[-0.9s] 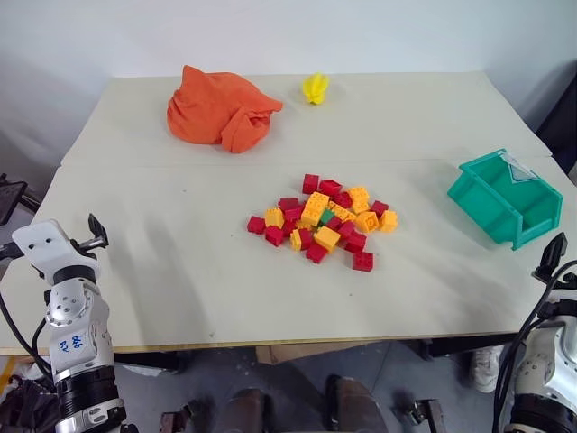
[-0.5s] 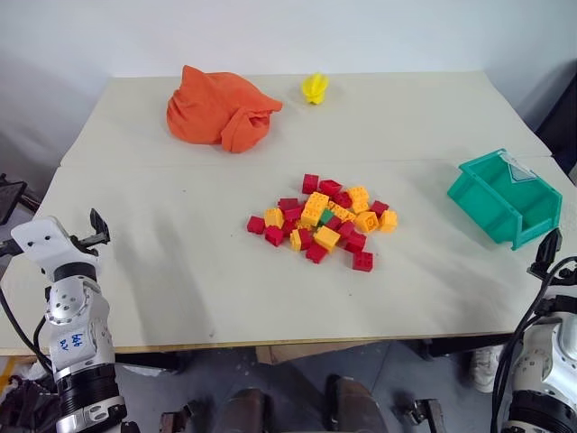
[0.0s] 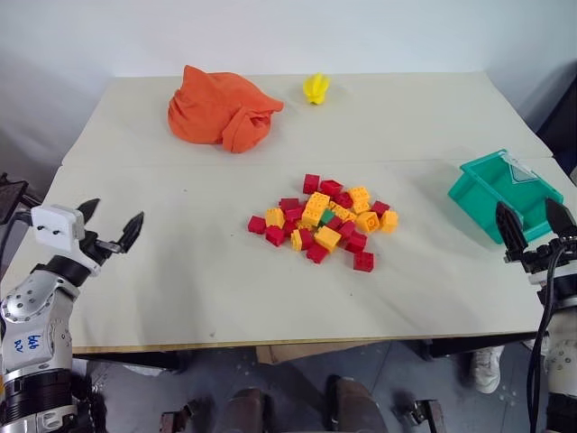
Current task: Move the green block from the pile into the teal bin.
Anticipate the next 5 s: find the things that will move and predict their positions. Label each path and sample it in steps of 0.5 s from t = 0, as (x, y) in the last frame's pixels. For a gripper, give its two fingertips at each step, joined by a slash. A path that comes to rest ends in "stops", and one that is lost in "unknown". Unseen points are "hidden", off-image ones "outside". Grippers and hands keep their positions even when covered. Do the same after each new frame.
green block: (325, 216) (325, 216) (325, 216) (325, 216) (314, 214) (317, 214) (318, 214) (318, 214) (318, 214) (392, 187) (484, 154)
long yellow block: (316, 207) (316, 207) (316, 207) (316, 207) (284, 191) stops
small red block: (311, 184) (311, 184) (311, 184) (311, 184) (304, 169) (309, 165) stops
long yellow block: (342, 213) (342, 213) (342, 213) (342, 213) (337, 206) (341, 205) (343, 206) (343, 206) (343, 206) (342, 204) (342, 201)
left gripper: (99, 198)/(143, 212) (188, 242)/(211, 276) (192, 235)/(214, 271) (214, 236)/(231, 277) (224, 233)/(241, 274) (226, 231)/(245, 272) (221, 230)/(240, 269) (221, 224)/(241, 262) (220, 225)/(241, 263) (235, 218)/(256, 258) (255, 209)/(275, 252)
right gripper: (499, 201)/(547, 198) (419, 265)/(444, 234) (389, 261)/(397, 249) (324, 238)/(326, 234) (329, 203)/(331, 200) (367, 210)/(369, 206) (423, 236)/(443, 214) (346, 229)/(367, 204) (316, 221)/(329, 200) (385, 194)/(399, 179) (474, 162)/(492, 152)

